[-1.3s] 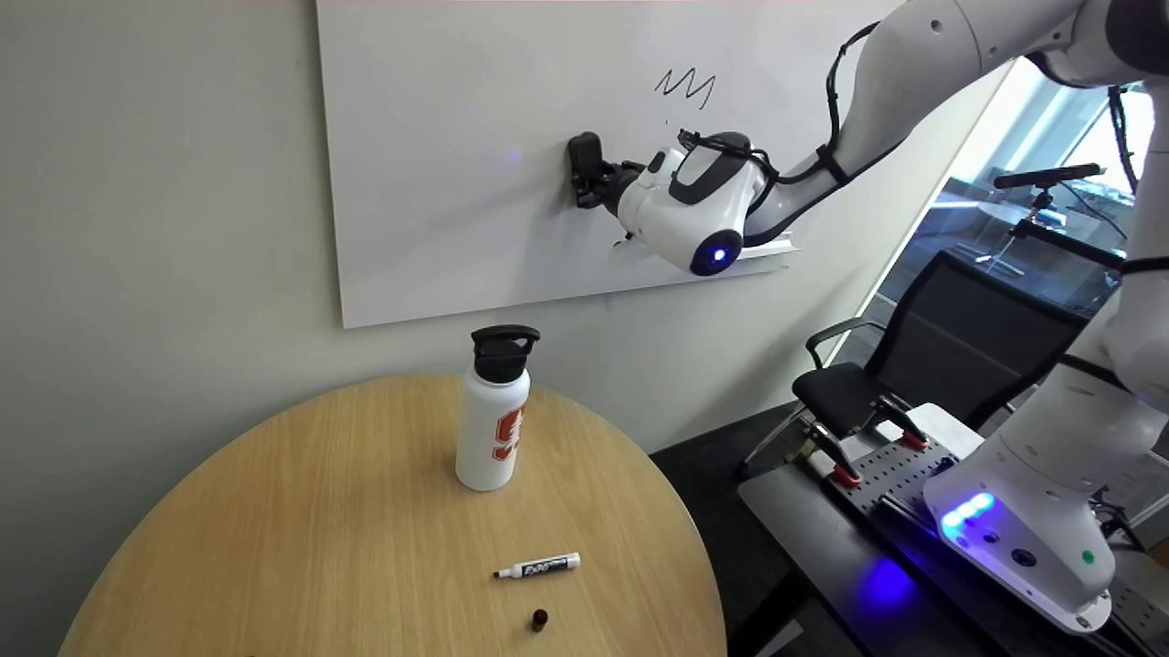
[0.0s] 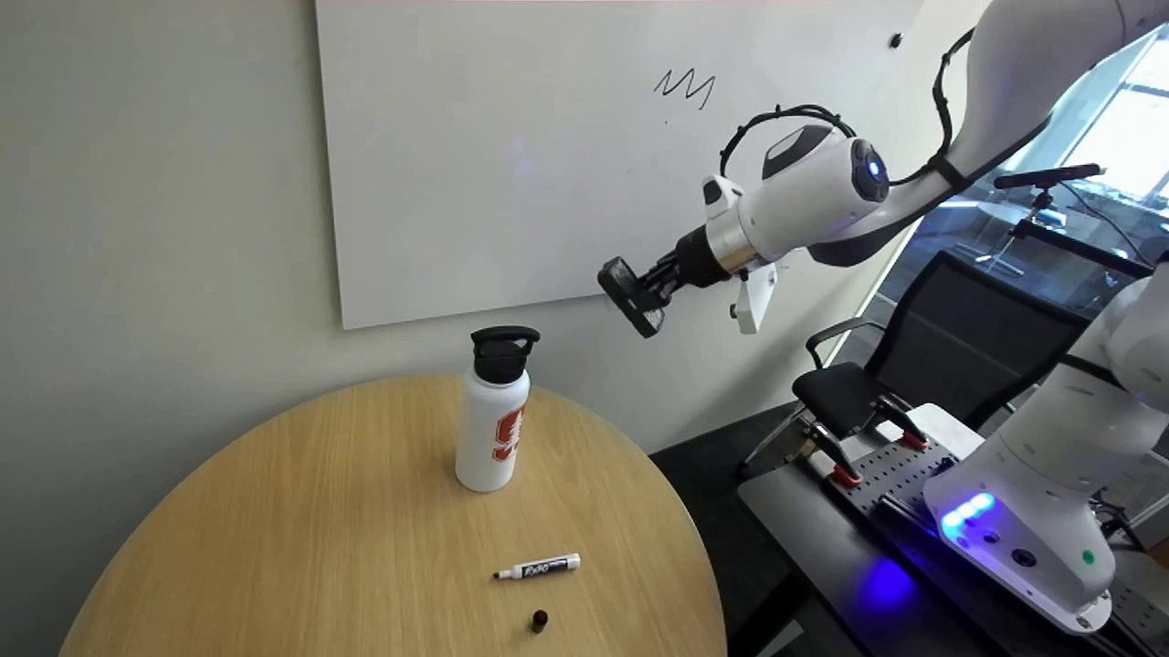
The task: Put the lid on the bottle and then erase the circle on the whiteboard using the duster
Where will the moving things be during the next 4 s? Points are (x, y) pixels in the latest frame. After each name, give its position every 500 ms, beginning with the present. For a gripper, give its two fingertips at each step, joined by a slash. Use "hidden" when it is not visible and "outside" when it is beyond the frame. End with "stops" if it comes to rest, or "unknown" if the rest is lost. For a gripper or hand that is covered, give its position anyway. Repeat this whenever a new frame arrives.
black duster: (630, 297) (645, 361) (637, 396) (617, 449) (606, 484) (605, 493) stops
gripper: (635, 291)/(623, 309) (646, 353)/(640, 374) (644, 395)/(639, 417) (621, 453)/(615, 474) (606, 476)/(598, 497) (613, 480)/(600, 508) (621, 454)/(600, 490) (652, 393)/(633, 425) (679, 354)/(660, 386)

